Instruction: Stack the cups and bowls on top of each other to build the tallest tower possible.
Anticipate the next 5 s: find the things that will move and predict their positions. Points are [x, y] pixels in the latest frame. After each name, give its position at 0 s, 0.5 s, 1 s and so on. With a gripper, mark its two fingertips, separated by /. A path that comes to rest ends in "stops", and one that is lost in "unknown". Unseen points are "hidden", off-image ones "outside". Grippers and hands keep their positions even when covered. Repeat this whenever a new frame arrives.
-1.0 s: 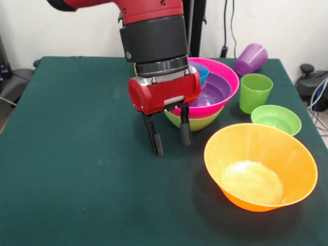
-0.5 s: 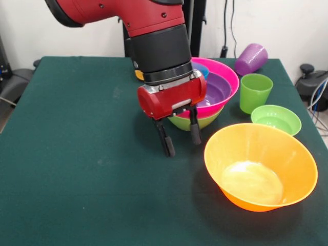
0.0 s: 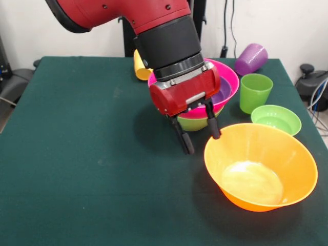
gripper: [216, 138]/[195, 150] [235, 135]/[215, 148] [250, 140]/[234, 152] [245, 131]/[230, 142] [219, 128]/[203, 138] [202, 127]/[185, 136] [196, 131]/[178, 140] [184, 134]/[164, 141] [195, 125]/[175, 133] [193, 109]/[175, 118] [205, 109]/[187, 119]

